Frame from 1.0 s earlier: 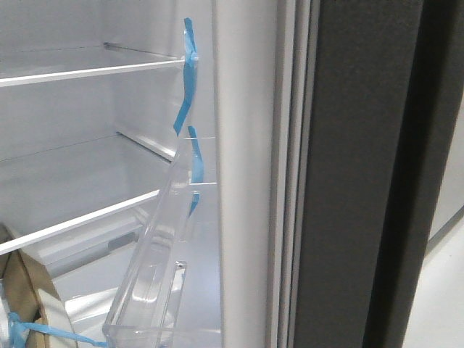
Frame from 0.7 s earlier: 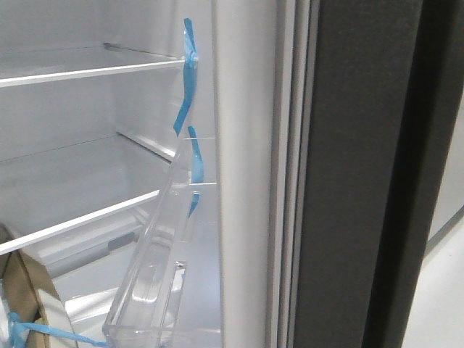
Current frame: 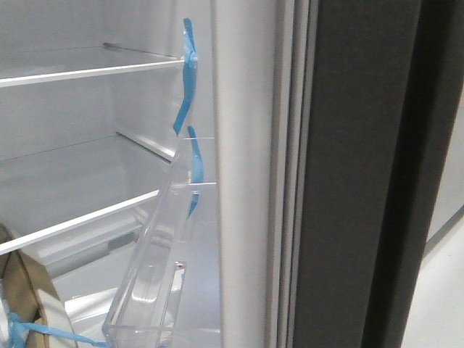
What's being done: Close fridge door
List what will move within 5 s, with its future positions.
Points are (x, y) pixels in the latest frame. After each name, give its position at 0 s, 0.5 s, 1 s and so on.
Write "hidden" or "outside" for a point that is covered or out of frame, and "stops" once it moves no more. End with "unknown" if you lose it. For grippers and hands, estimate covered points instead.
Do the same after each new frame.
dark gray fridge door: (319, 174) (319, 174) (313, 174) (237, 173) (170, 172) (147, 171) (144, 172) stops

